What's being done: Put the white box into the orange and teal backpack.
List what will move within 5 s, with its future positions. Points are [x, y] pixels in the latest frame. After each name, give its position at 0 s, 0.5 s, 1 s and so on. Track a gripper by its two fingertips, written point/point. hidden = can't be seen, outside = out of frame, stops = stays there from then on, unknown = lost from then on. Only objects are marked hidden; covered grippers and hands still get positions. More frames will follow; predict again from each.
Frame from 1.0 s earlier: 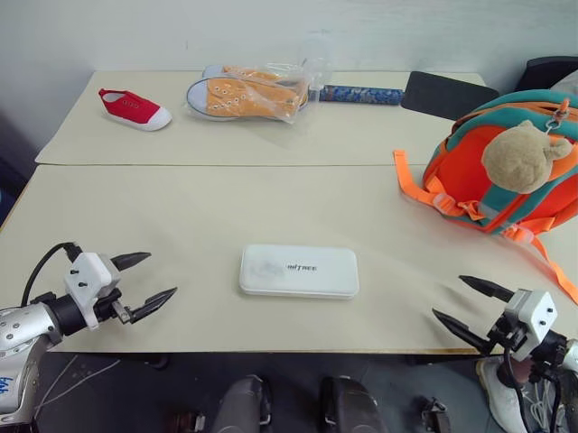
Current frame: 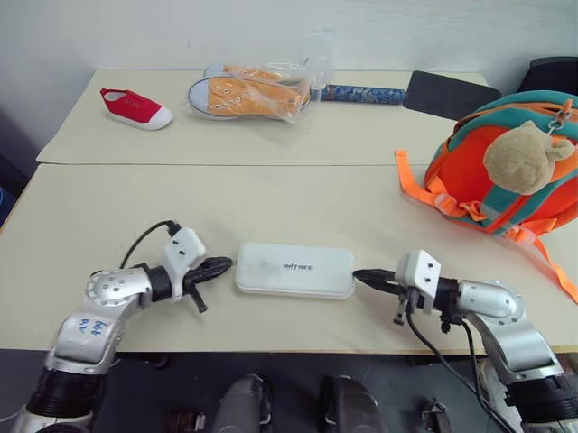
white box: [294, 270] [311, 271] [311, 271] [314, 271] [304, 269] [301, 244] [284, 240] [262, 231] [239, 223] [267, 211] [316, 203]
orange and teal backpack: [512, 164] [516, 166] [516, 166] [523, 170] [521, 170] [521, 170] [507, 170] [493, 172] [479, 175] [457, 194] [454, 209]
beige plush zipper charm: [524, 159] [527, 160] [527, 160] [535, 165] [532, 164] [532, 164] [491, 155] [442, 146] [394, 136] [385, 179] [412, 205]
left gripper: [232, 261]/[232, 263] [249, 274]/[250, 277] [221, 281]/[218, 284] [266, 252]/[252, 263] [295, 265]/[289, 269] [286, 253]/[279, 259] [270, 252]/[263, 258] [251, 244]/[244, 250] [231, 236]/[226, 243] [257, 221]/[253, 230] [301, 207]/[298, 220]
right gripper: [353, 272]/[352, 274] [371, 252]/[371, 254] [384, 268]/[383, 271] [373, 273]/[372, 277] [363, 272]/[362, 276] [424, 277]/[414, 294] [436, 247]/[420, 263] [411, 220]/[398, 232] [387, 194]/[376, 200] [390, 229]/[379, 238] [416, 247]/[406, 257]

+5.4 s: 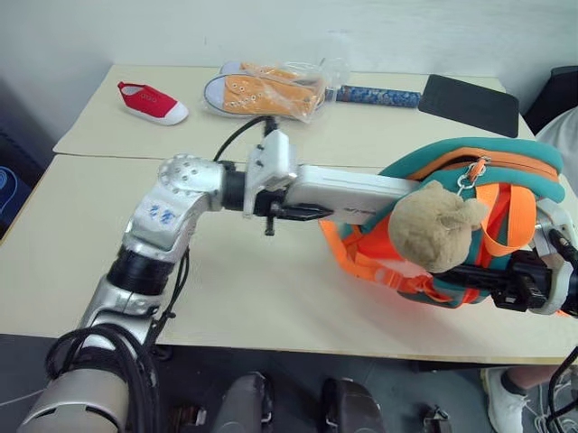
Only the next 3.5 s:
orange and teal backpack: [452, 221] [452, 215] [450, 210] [446, 204] [443, 198] stops
beige plush zipper charm: [433, 226] [421, 215] [408, 208] [376, 179] [346, 149] [320, 172] [326, 233] [320, 229]
left gripper: [336, 196]/[334, 212] [344, 175]/[342, 209] [325, 156]/[322, 212] [343, 143]/[340, 192] [326, 127]/[326, 158] [309, 161]/[311, 178] [301, 228]/[307, 247] [231, 233]/[243, 270]
right gripper: [437, 261]/[427, 272] [426, 252]/[416, 262] [415, 246]/[406, 255] [425, 238]/[415, 247] [442, 229]/[432, 238] [458, 222]/[449, 231] [461, 224]/[449, 236] [475, 244]/[446, 278]

